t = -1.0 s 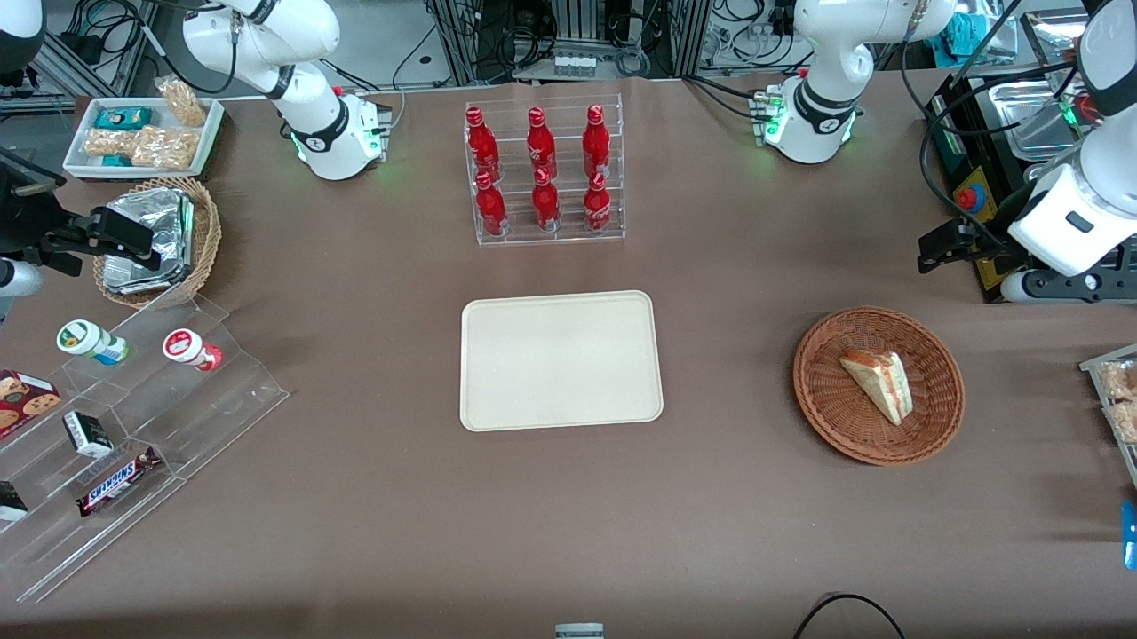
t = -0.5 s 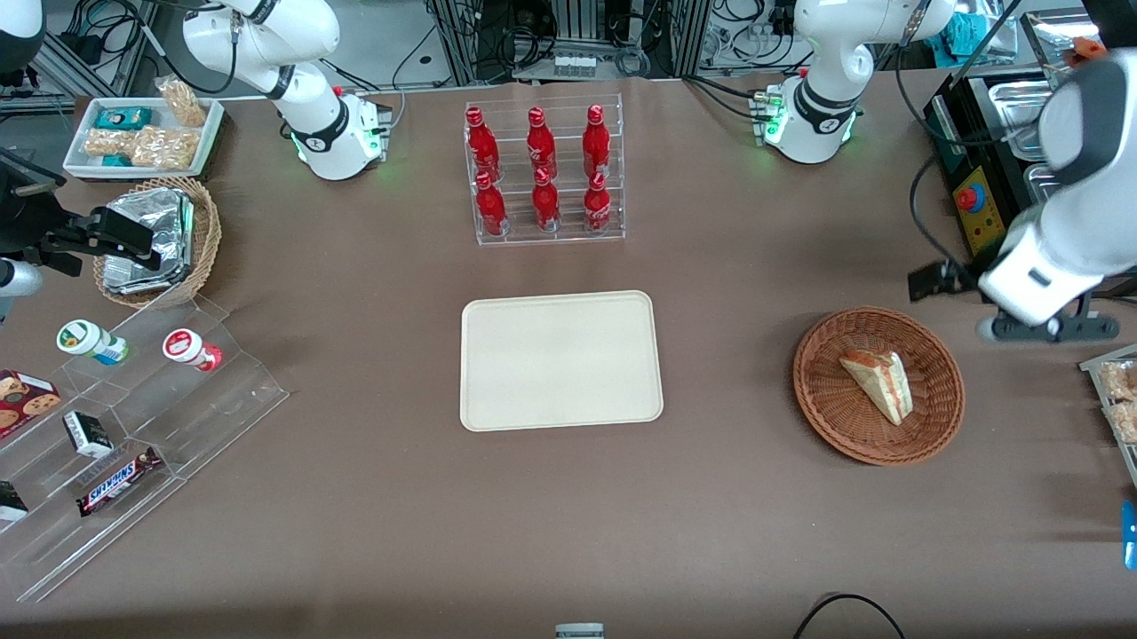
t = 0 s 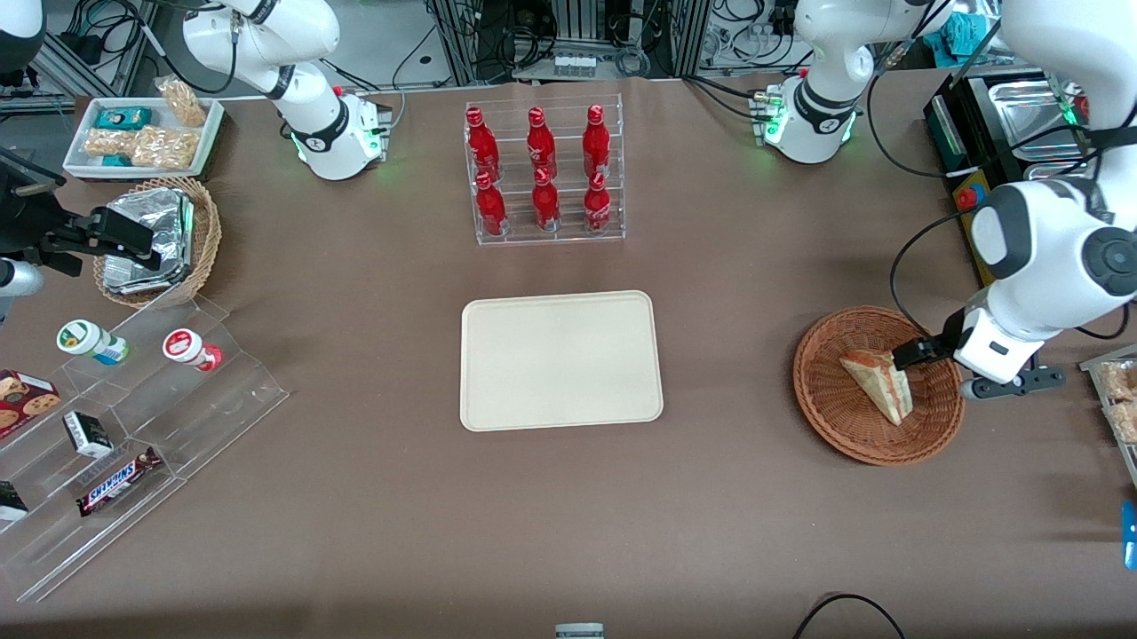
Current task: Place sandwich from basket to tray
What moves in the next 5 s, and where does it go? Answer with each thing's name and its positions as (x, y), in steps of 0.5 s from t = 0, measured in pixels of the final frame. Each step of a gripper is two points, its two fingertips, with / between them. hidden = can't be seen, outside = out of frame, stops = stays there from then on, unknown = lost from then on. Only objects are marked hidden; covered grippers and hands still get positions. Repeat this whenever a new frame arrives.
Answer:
triangular sandwich: (879, 383) (880, 383) (887, 377) (860, 369) (724, 361) (602, 351) (565, 350) stops
gripper: (898, 366)/(949, 356) (874, 391)/(905, 359) (867, 376)/(891, 356) (874, 353)/(883, 348) (720, 331)/(729, 330) (580, 320)/(588, 319) (560, 328)/(568, 327) (544, 338)/(571, 333) (622, 336)/(674, 319) (752, 327)/(810, 319) (879, 255)/(947, 257)

